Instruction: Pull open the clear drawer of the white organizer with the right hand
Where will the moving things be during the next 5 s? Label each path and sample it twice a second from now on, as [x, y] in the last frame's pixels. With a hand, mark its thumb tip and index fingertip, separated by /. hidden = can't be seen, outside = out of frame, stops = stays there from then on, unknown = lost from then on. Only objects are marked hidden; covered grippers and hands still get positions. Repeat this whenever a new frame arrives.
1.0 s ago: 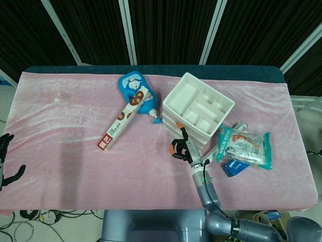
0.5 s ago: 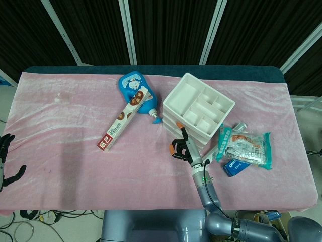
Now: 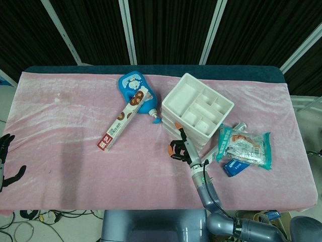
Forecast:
clear plastic drawer: [194, 117] [192, 118] [189, 122] [186, 125] [182, 129] [180, 132] [177, 136] [174, 139] stops
white organizer: [196, 111] [196, 111] [196, 111] [196, 111] [193, 113] stops
right hand: [170, 146]/[176, 124] [167, 149]/[173, 125] [165, 153]/[169, 129] [162, 157]/[166, 133] [158, 162]/[162, 138] [156, 166]/[159, 141] [154, 170]/[156, 146] [152, 174]/[153, 149] [154, 177]/[154, 152] [161, 180]/[161, 156] [181, 180]/[181, 156]

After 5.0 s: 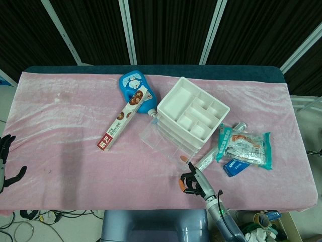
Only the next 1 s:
right hand: [181, 180]/[181, 156] [214, 171]/[217, 147] [262, 166]/[271, 133]

